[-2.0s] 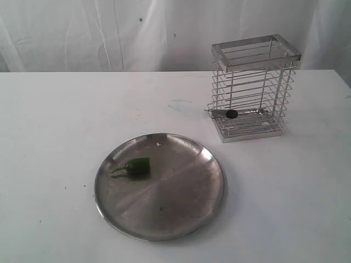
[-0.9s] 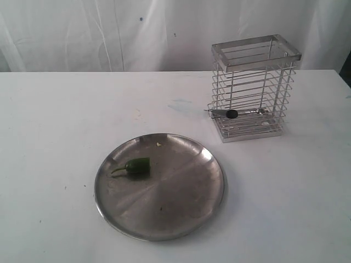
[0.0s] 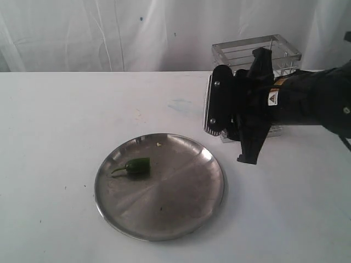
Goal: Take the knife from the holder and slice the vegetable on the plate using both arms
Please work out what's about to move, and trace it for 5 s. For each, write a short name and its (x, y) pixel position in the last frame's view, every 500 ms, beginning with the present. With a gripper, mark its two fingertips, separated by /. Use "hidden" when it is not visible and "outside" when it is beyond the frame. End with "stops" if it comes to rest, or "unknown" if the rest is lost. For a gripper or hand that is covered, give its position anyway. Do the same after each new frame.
black knife: hidden hidden hidden hidden hidden (228, 98) (230, 104) (233, 98) (238, 84) (231, 85) (218, 116)
wire knife holder: (253, 89) (253, 89) (253, 89) (253, 89) (262, 91) (267, 92) (264, 97) stops
robot's right gripper: (221, 129)/(226, 97) (223, 137)/(219, 108) (222, 124)/(219, 96) (226, 128)/(223, 112) (234, 110)/(235, 101) (234, 101)/(238, 92) (231, 110)/(237, 102) (227, 102)/(234, 95) (244, 77)/(253, 70) (246, 54)/(257, 49) (253, 122)/(263, 115)

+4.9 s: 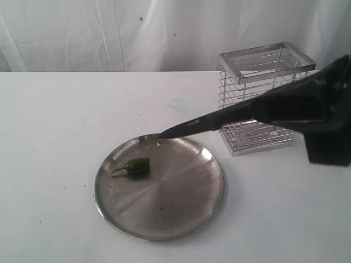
black knife: (225, 116) (189, 116) (173, 108) (156, 100) (140, 92) (138, 99) (136, 107) (127, 118) (117, 135) (127, 140) (157, 133)
robot's left gripper: outside outside outside (11, 193)/(12, 193) (70, 164)/(74, 165) (101, 139)/(109, 140) (103, 135)/(111, 135) (103, 134)/(111, 135) (102, 135)/(110, 137) (101, 136)/(110, 138) (101, 146)/(114, 152)
robot's right gripper: (255, 107)/(266, 101) (235, 116)/(244, 109) (231, 126)/(239, 118) (198, 116)/(206, 108) (186, 89)/(195, 81) (183, 93)/(191, 86) (180, 90)/(189, 87) (147, 122)/(156, 117) (153, 166)/(161, 159) (156, 190)/(164, 183) (169, 177)/(178, 175)

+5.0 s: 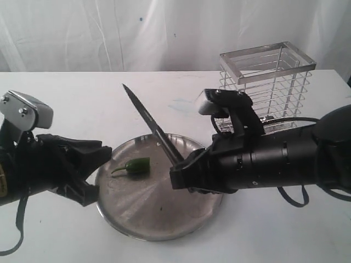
black knife: (157, 133) (164, 138) (171, 144) (178, 149) (178, 143) (188, 167) (194, 185) (187, 187) (180, 189) (177, 192) (175, 190)
green pepper: (135, 166) (135, 166) (135, 166) (135, 166) (138, 145) (144, 165) (148, 185) stops
robot's left gripper: (101, 146)/(114, 152) (103, 150)/(121, 171) (124, 141)/(137, 163) (129, 156)/(137, 181) (130, 160)/(140, 173) (140, 167)/(154, 174) (134, 166)/(163, 179) (117, 118)/(152, 128) (115, 120)/(150, 128) (116, 139)/(149, 148) (116, 141)/(149, 150)
robot's right gripper: (169, 177)/(178, 175) (184, 195)/(194, 195) (184, 195)/(194, 195) (185, 194)/(194, 194) (185, 194)/(194, 194) (204, 212)/(213, 208) (222, 229)/(231, 223) (223, 221)/(231, 214) (202, 225)/(211, 219) (202, 227)/(210, 221) (195, 228)/(204, 223)

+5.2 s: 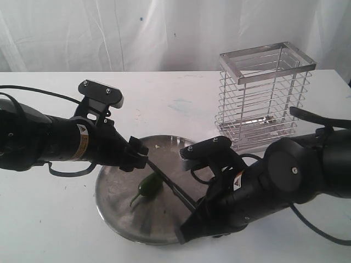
black knife: (174, 188) (175, 189) (176, 191) (176, 193) (177, 196) (177, 197) (176, 197) (175, 197) (173, 198) (169, 190) (165, 189)
robot's left gripper: (116, 141)/(149, 150) (131, 144)/(141, 146) (154, 155)/(156, 155) (156, 169)/(158, 170) (151, 147)/(153, 148) (150, 154)/(151, 154) (149, 157)/(151, 158) (151, 164)/(153, 165) (153, 167)/(154, 168) (152, 166)/(154, 167) (144, 173)/(146, 173)
robot's right gripper: (195, 226)/(204, 221) (196, 229)/(205, 224) (196, 230)/(205, 225) (196, 232)/(206, 227) (198, 237)/(207, 232) (197, 237)/(206, 232) (196, 236)/(205, 231) (196, 237)/(205, 232) (194, 242)/(203, 237) (189, 231)/(198, 226) (184, 231)/(193, 226)

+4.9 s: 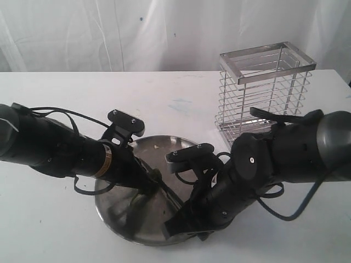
black knife: (166, 190) (163, 188) (161, 188) (161, 188) (163, 188) (163, 187) (163, 186) (163, 185) (174, 188) (172, 187) (175, 183)
green pepper: (148, 182) (145, 184) (144, 183) (144, 183) (146, 182) (144, 180) (142, 177) (136, 172) (147, 176) (149, 178) (150, 180)
robot's left gripper: (144, 173)/(146, 173) (131, 145)/(133, 145) (139, 159)/(140, 160) (147, 158)/(149, 159) (144, 160)/(146, 161) (137, 174)/(154, 180) (132, 179)/(148, 184) (120, 167)/(130, 169) (123, 172)/(133, 174) (124, 172)/(136, 174) (133, 157)/(154, 161)
robot's right gripper: (185, 232)/(194, 227) (183, 230)/(192, 225) (182, 229)/(191, 224) (182, 231)/(191, 226) (183, 231)/(191, 226) (183, 232)/(191, 226) (184, 234)/(192, 229) (184, 234)/(192, 229) (198, 232)/(206, 226) (197, 229)/(205, 223) (201, 226)/(209, 219)

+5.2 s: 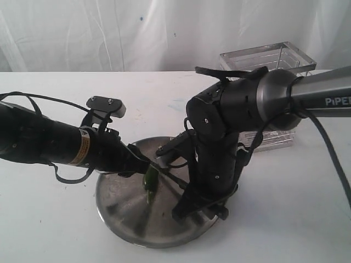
black knife: (177, 181) (174, 167) (179, 174) (180, 177) stops
robot's left gripper: (132, 160)/(152, 163) (130, 160)/(151, 164) (126, 151)/(147, 155) (125, 145)/(146, 149) (125, 145)/(146, 149) (125, 146)/(147, 150) (126, 146)/(146, 150) (136, 156)/(139, 157) (141, 165)/(144, 165) (140, 164)/(143, 165) (139, 163)/(141, 163)
robot's right gripper: (207, 218)/(215, 211) (202, 204)/(209, 197) (213, 202)/(219, 193) (213, 201)/(218, 192) (213, 204)/(217, 195) (212, 204)/(217, 194) (212, 202)/(216, 193) (212, 202)/(216, 193) (212, 202)/(216, 193) (212, 202)/(216, 193) (215, 204)/(219, 194)

